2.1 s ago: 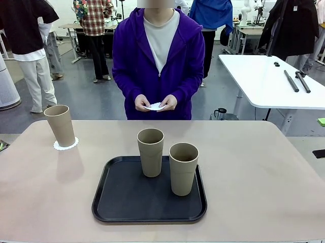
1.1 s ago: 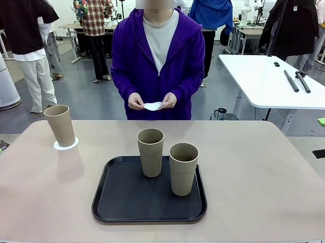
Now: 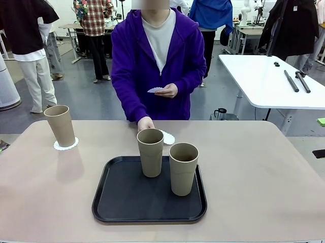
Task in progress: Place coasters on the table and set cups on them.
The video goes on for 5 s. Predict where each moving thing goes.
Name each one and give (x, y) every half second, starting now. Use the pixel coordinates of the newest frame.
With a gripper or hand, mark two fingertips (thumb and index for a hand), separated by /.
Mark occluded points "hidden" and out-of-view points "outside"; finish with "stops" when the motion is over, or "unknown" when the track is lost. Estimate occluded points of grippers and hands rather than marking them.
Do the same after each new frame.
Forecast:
white scalloped paper coaster: (157, 90) (156, 93) (149, 100) (147, 102) (149, 102) (154, 102) (159, 102) (158, 103) (155, 103) stops
hand on the left: (154, 131)/(151, 135) (149, 117)/(149, 123) (143, 103)/(145, 107) (142, 101)/(144, 104) (144, 101)/(146, 104) (149, 101)/(150, 104) (153, 101)/(155, 104) (153, 102)/(154, 105) (150, 101)/(151, 105) stops
hand on the right: (157, 91)/(155, 94) (158, 93)/(154, 96) (153, 99)/(147, 103) (152, 101)/(145, 105) (153, 101)/(147, 105) (158, 101)/(152, 105) (163, 101)/(157, 105) (162, 102)/(157, 105) (159, 102)/(154, 106) stops
robot's left gripper: outside outside outside outside outside/(0, 150) (22, 126)/(28, 126) (69, 137)/(70, 122) (84, 143)/(82, 129) (82, 138)/(80, 124) (94, 132)/(97, 121) (105, 142)/(111, 129)

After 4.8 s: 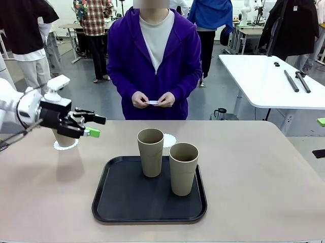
tall beige cup: (151, 152) (151, 152) (151, 152) (151, 152) (151, 152) (151, 152) (151, 152) (151, 152) (151, 151) (151, 151) (152, 143)
robot's left gripper: (100, 133)/(106, 121) (113, 151)/(118, 136) (113, 151)/(118, 136) (118, 155)/(122, 140) (125, 162)/(128, 147) (134, 163)/(137, 148) (140, 163)/(142, 148) (144, 164)/(145, 149) (149, 167)/(151, 152) (157, 164)/(158, 157) (158, 163)/(158, 157)

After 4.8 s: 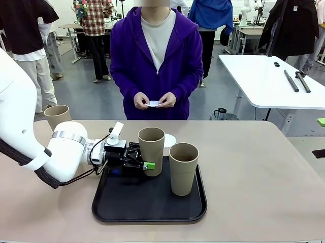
tall beige cup: (151, 151) (152, 130) (153, 110) (156, 104) (161, 107) (171, 109) (171, 109) (169, 112) (168, 114) (167, 117) (167, 119)
robot's left gripper: (156, 166)/(157, 153) (155, 159)/(156, 146) (159, 125)/(160, 110) (159, 126)/(160, 112) (164, 122)/(163, 110) (175, 122)/(173, 113) (175, 122)/(173, 112) (172, 124)/(171, 114) (172, 128)/(170, 119) (171, 129)/(169, 120) (170, 132)/(169, 123)

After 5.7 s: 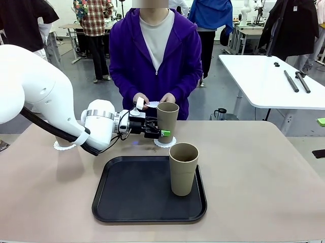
robot's left gripper: (171, 134)/(169, 125) (170, 135)/(168, 125) (170, 135)/(168, 125) (169, 137)/(168, 126) (166, 138)/(165, 128) (157, 139)/(156, 128) (135, 135)/(131, 123) (131, 123)/(125, 110) (131, 124)/(126, 111) (131, 124)/(126, 111) (122, 126)/(114, 113)

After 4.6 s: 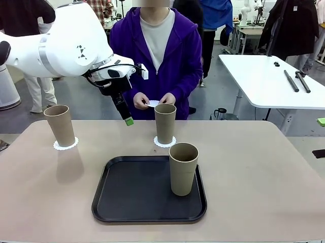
white scalloped paper coaster: (154, 104) (154, 104) (155, 104) (155, 104) (155, 104) (154, 103) (152, 104) (149, 105) (151, 105) (162, 99) (216, 120)
hand on the left: (149, 103)/(148, 107) (149, 103)/(148, 107) (149, 103)/(148, 107) (150, 104)/(149, 107) (150, 103)/(149, 107) (149, 103)/(148, 107) (147, 104)/(146, 107) (144, 105)/(143, 108) (145, 105)/(145, 108) (149, 99)/(151, 103) (151, 96)/(155, 100)
hand on the right: (159, 102)/(156, 107) (160, 103)/(157, 107) (160, 103)/(157, 107) (161, 103)/(157, 107) (161, 103)/(157, 107) (160, 102)/(157, 107) (158, 103)/(156, 107) (155, 105)/(154, 109) (158, 104)/(157, 108) (170, 99)/(167, 103) (216, 116)/(219, 117)
robot's left gripper: (131, 124)/(126, 111) (111, 126)/(101, 113) (46, 129)/(30, 119) (42, 129)/(25, 120) (42, 128)/(26, 122) (11, 113)/(13, 126) outside outside stops

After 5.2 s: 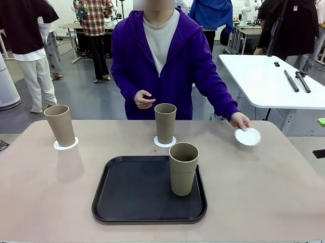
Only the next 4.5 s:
white scalloped paper coaster: (248, 136) (253, 143) stops
hand on the left: (151, 95)/(155, 100) (150, 94)/(154, 100) (148, 99)/(150, 105) (144, 101)/(146, 107) (144, 102)/(146, 109) (149, 106)/(151, 113) (153, 110)/(155, 117) (154, 114)/(155, 119) stops
hand on the right: (243, 129)/(250, 129) (247, 134)/(254, 134) (171, 111)/(171, 118) (138, 103)/(135, 111) (139, 105)/(136, 112) (146, 108)/(143, 114) (151, 110)/(149, 117) (151, 114)/(151, 119) stops
robot's right gripper: (315, 153)/(319, 123) (315, 153)/(319, 123) (315, 153)/(319, 123) (315, 153)/(319, 123) (315, 153)/(319, 123) (315, 153)/(319, 123) (314, 141)/(316, 113) (293, 88)/(282, 78) (273, 105)/(261, 115) (253, 130)/(244, 143)

